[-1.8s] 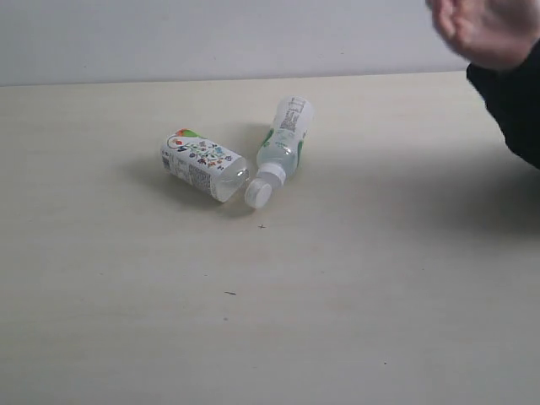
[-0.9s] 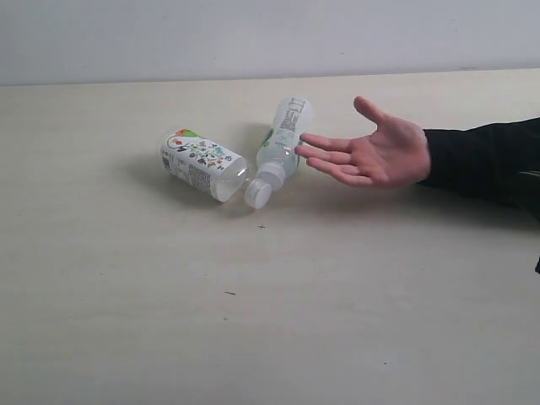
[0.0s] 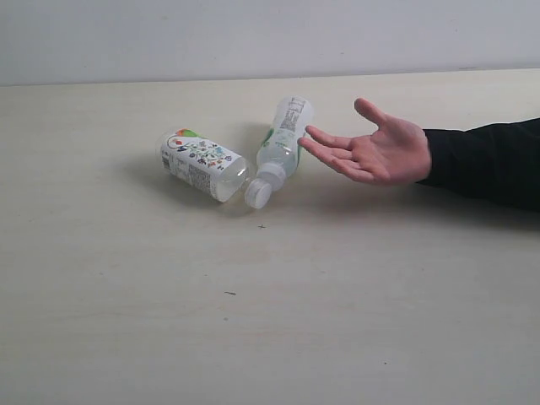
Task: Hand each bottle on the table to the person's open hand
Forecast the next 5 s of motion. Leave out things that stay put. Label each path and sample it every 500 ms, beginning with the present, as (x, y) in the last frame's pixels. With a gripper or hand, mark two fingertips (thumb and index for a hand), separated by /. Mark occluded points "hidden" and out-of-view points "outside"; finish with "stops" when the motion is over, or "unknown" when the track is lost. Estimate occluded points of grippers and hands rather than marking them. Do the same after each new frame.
robot's left gripper: outside outside outside outside outside outside outside (98, 62)/(98, 62) (120, 55)/(120, 56) (138, 44)/(137, 44) (151, 53)/(151, 54)

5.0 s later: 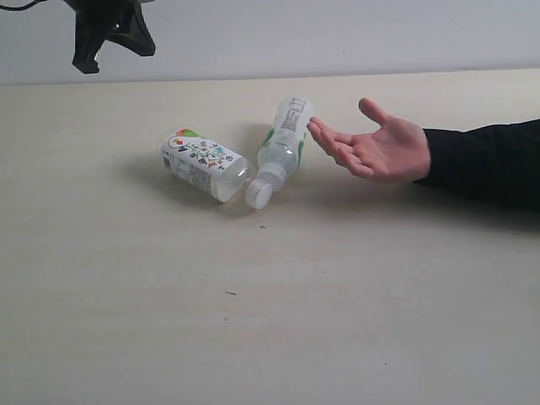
clear bottle with colorful floral label: (213, 168) (213, 168) (213, 168) (213, 168) (213, 168) (216, 167) (219, 165) (222, 168) (222, 168) (229, 167) (230, 170)
bottle with green and white label: (284, 142) (284, 142) (284, 142) (284, 142) (284, 142) (288, 142) (292, 142) (289, 142) (289, 142) (292, 142) (296, 142)
robot's left gripper: (151, 53)/(151, 54) (151, 54)/(151, 54) (178, 64)/(178, 64) (182, 88)/(173, 106) (190, 92)/(173, 131) (208, 112)/(188, 149) (208, 130)/(189, 166) (215, 132)/(192, 170) (218, 132)/(190, 169) (238, 135)/(208, 173) (235, 151)/(203, 186)

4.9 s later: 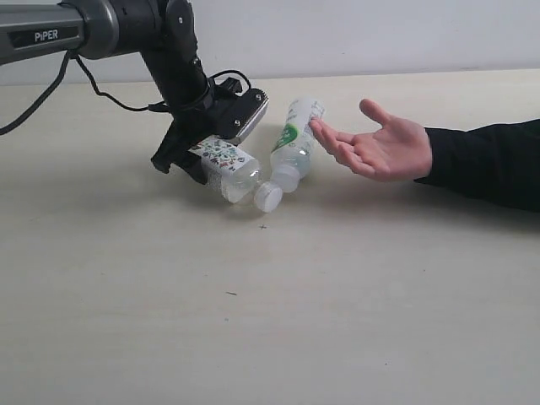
clear bottle with colorful floral label: (231, 170) (223, 168) (215, 159) (202, 123) (221, 92) (369, 75) (418, 65) (415, 73) (397, 94) (397, 142) (399, 160)
bottle with green and white label: (296, 143) (296, 140) (294, 138) (290, 138) stops
person's hand: (363, 102)/(313, 118) (363, 102)/(314, 117) (363, 102)/(314, 117) (363, 103)/(313, 118) (364, 103)/(313, 120) (370, 103)/(314, 125) (375, 101)/(318, 128) (372, 101)/(319, 127) (373, 102)/(319, 128) (376, 108)/(322, 135) (384, 119)/(327, 148)
robot's left gripper: (235, 147)/(204, 182) (231, 155)/(207, 187) (217, 138)/(190, 170) (196, 108)/(190, 145) (170, 92)/(215, 102) (370, 72)/(435, 52) (386, 86)/(455, 64) (373, 65)/(443, 42) (361, 85)/(428, 66) (364, 134)/(426, 116) (374, 174)/(434, 160)

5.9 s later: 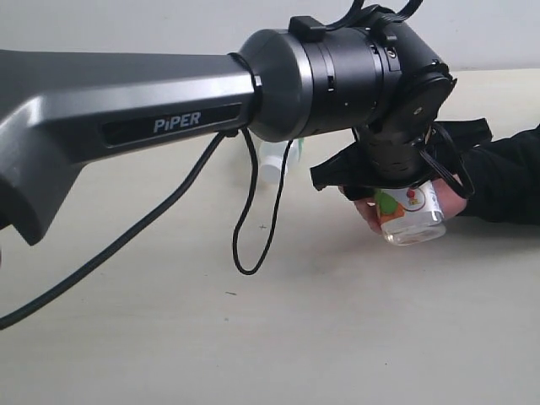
clear bottle with colorful floral label: (402, 192) (402, 192) (400, 189) (392, 177) (434, 108) hidden hidden hidden hidden hidden hidden
person's hand: (398, 139)/(337, 171) (399, 139)/(338, 172) (400, 136)/(334, 167) (403, 127)/(337, 151) (397, 56)/(361, 78) outside outside outside outside outside outside
robot's left gripper: (374, 192)/(433, 177) (376, 188)/(435, 178) (370, 189)/(447, 180) (383, 143)/(471, 135) (363, 74)/(366, 74) (251, 94)/(252, 94) (168, 100)/(169, 100) (152, 106)/(153, 106) (202, 129)/(203, 130) (168, 151)/(168, 152) (30, 129)/(31, 129)

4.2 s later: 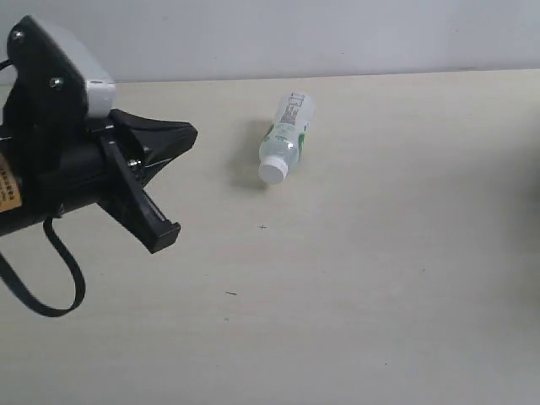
person's hand: outside outside outside outside (368, 73)/(312, 101) (364, 78)/(312, 105) (364, 78)/(312, 105) (364, 80)/(313, 106) (364, 82)/(313, 107) (364, 84)/(314, 108) (362, 89)/(316, 115)
robot's left gripper: (193, 136)/(193, 136) (117, 130)/(117, 131) (14, 163)/(14, 164) (16, 182)/(17, 183) outside (175, 21)/(177, 21) (204, 50)/(248, 57) (217, 80)/(271, 84) (233, 91)/(286, 94) (248, 110)/(296, 118) (261, 121)/(307, 132)

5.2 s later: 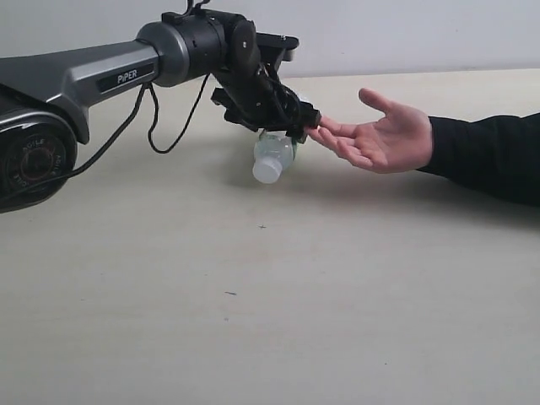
bottle with green and white label: (279, 136) (278, 136) (276, 78) (314, 93) (346, 123) (379, 151) (385, 169) (386, 177) (387, 169) (394, 152) (414, 130)
person's hand: (361, 91)/(317, 119) (360, 96)/(316, 122) (359, 98)/(316, 121) (360, 98)/(314, 122) (363, 100)/(312, 122) (370, 110)/(319, 137) (377, 122)/(331, 154) (381, 131)/(335, 163) (379, 127)/(328, 152) (384, 112)/(338, 125) (405, 89)/(365, 97)
robot's left gripper: (261, 128)/(306, 140) (267, 131)/(302, 140) (263, 76)/(303, 80) (303, 80)/(353, 75) (321, 111)/(377, 108) (363, 125)/(419, 113) (362, 161)/(413, 153) (352, 170)/(433, 165) (355, 140)/(444, 140) (373, 40)/(386, 41) outside

